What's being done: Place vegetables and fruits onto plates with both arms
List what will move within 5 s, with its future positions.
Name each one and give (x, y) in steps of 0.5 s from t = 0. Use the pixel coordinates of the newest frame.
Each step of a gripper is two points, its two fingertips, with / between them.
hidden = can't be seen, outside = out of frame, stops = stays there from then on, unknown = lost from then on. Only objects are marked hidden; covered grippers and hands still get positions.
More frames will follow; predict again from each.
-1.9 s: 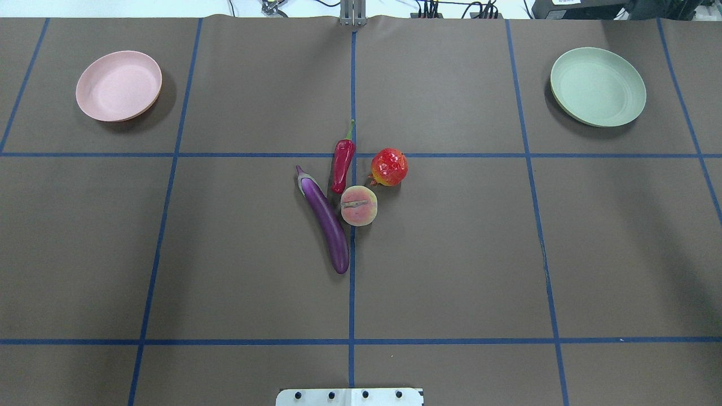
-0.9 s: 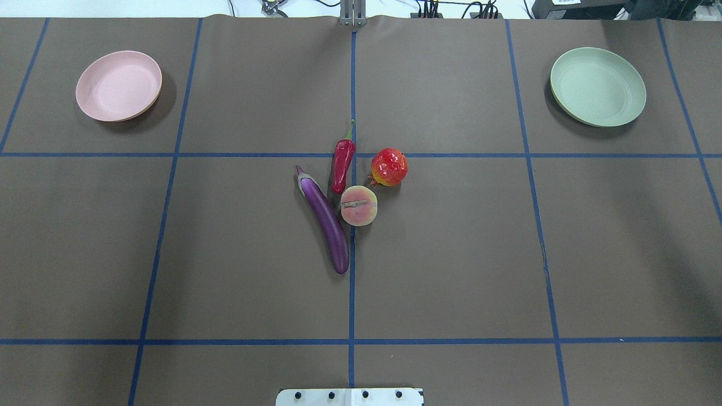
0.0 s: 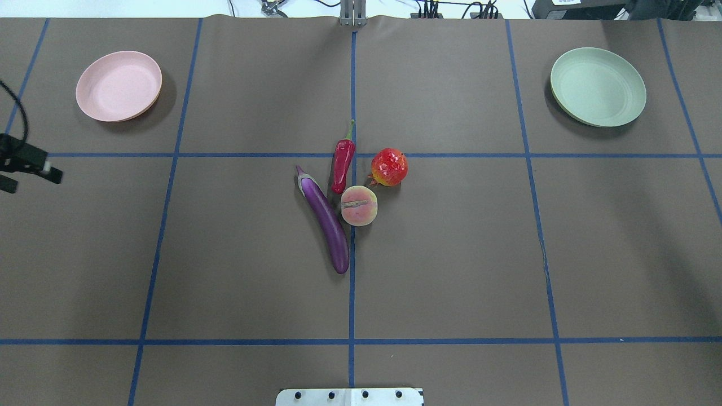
purple eggplant: (325, 220) (325, 220) (325, 220) (326, 220) (326, 219) (327, 219) (253, 176) (170, 128) (101, 83) (106, 67) (116, 63)
robot's left gripper: (17, 187)/(58, 179) (196, 195)/(238, 177) (273, 194)/(311, 175) (288, 197)/(321, 178) (297, 200)/(325, 183) (308, 197)/(321, 189) (266, 158)/(279, 149) (155, 100)/(169, 93) (78, 63)/(91, 56) (71, 47)/(83, 37) (67, 47)/(97, 21)
robot's right gripper: outside outside outside outside outside outside (703, 169)/outside (676, 172)/(716, 167) (669, 174)/(708, 168) (664, 175)/(704, 171) (625, 178)/(666, 175)

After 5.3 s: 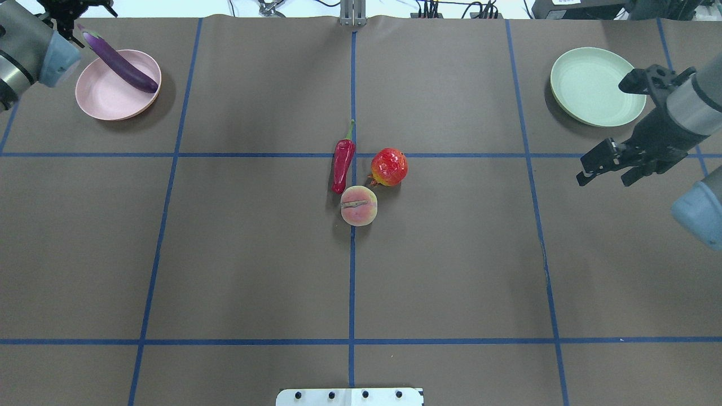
red pomegranate: (388, 167) (388, 167) (388, 167) (388, 167) (388, 167) (387, 167) (386, 167) (386, 165) (406, 138) (497, 79) (589, 68)
robot's left gripper: (83, 46)/(114, 18) (145, 84)/(176, 53) (191, 120)/(222, 87) (222, 161)/(256, 130) (223, 164)/(258, 133) (224, 164)/(258, 133) (224, 164)/(258, 133) (225, 163)/(259, 132) (242, 170)/(277, 140) (280, 172)/(320, 154) (303, 162)/(345, 159)
robot's right gripper: (579, 182)/(620, 182) (463, 193)/(507, 202) (408, 173)/(449, 185) (389, 155)/(427, 170) (382, 153)/(418, 169) (376, 152)/(411, 170) (379, 154)/(405, 170) (377, 155)/(402, 171) (391, 124)/(416, 141) (488, 65)/(517, 74) (581, 59)/(610, 58)

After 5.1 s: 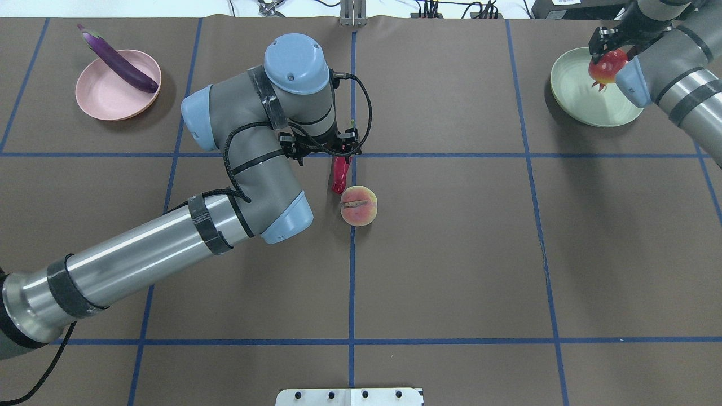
red chili pepper: (342, 161) (342, 161) (342, 161) (343, 156) (294, 116) (207, 65) (109, 46) (96, 57) (95, 71) (99, 81) (101, 87)
red pomegranate: (608, 65) (629, 76) (626, 79) (622, 82) stops
robot's left gripper: (304, 161)/(346, 159) (319, 155)/(358, 156) (326, 163)/(359, 163) (336, 174)/(359, 175) (311, 134)/(322, 133) (198, 75)/(210, 74) (109, 57)/(121, 55) (92, 70)/(103, 66) (104, 89)/(112, 82) (99, 102)/(120, 81) (89, 79)/(119, 52)
robot's right gripper: (593, 61)/(623, 59) (622, 72)/(653, 69) (619, 72)/(660, 68) (609, 58)/(651, 55) (597, 51)/(641, 50) (589, 51)/(632, 53) (573, 56)/(615, 60) (566, 63)/(609, 68) (564, 63)/(609, 69) (557, 70)/(601, 77) (490, 111)/(534, 124)

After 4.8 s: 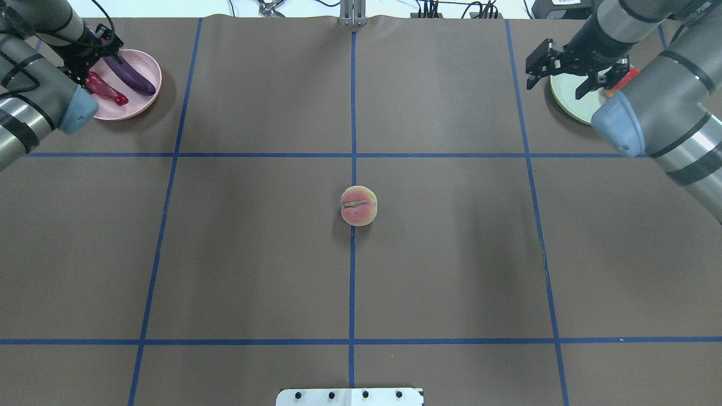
pink peach: (359, 205) (359, 205) (359, 205) (359, 205) (359, 205) (358, 204) (356, 203) (352, 202) (367, 181) (442, 112) (517, 85)
robot's left gripper: (91, 91)/(119, 64) (95, 72)/(125, 44) (94, 77)/(126, 47) (94, 76)/(126, 45) (90, 77)/(123, 46) (90, 79)/(123, 48) (91, 79)/(124, 48) (93, 79)/(126, 48) (94, 79)/(127, 48) (108, 86)/(142, 55) (116, 90)/(151, 59)
robot's right gripper: (529, 87)/(573, 96) (442, 142)/(486, 159) (371, 184)/(412, 206) (348, 189)/(381, 217) (346, 194)/(378, 221) (347, 189)/(378, 218) (345, 183)/(373, 214) (344, 184)/(369, 213) (355, 169)/(379, 196) (432, 93)/(461, 113) (522, 53)/(556, 64)

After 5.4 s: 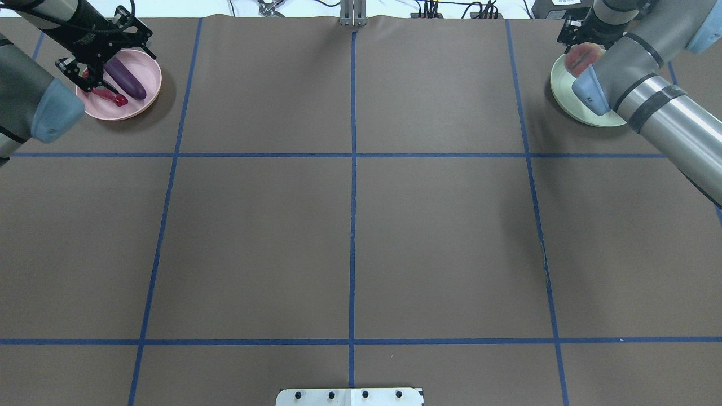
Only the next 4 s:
pink peach: (584, 61) (590, 70) stops
robot's left gripper: (117, 89)/(152, 59) (102, 90)/(142, 67) (33, 95)/(79, 87) outside/(2, 131) outside outside outside outside outside
robot's right gripper: (567, 52)/(602, 59) (578, 58)/(619, 65) (595, 67)/(637, 75) (646, 115)/(693, 121) (705, 162)/outside outside outside outside outside

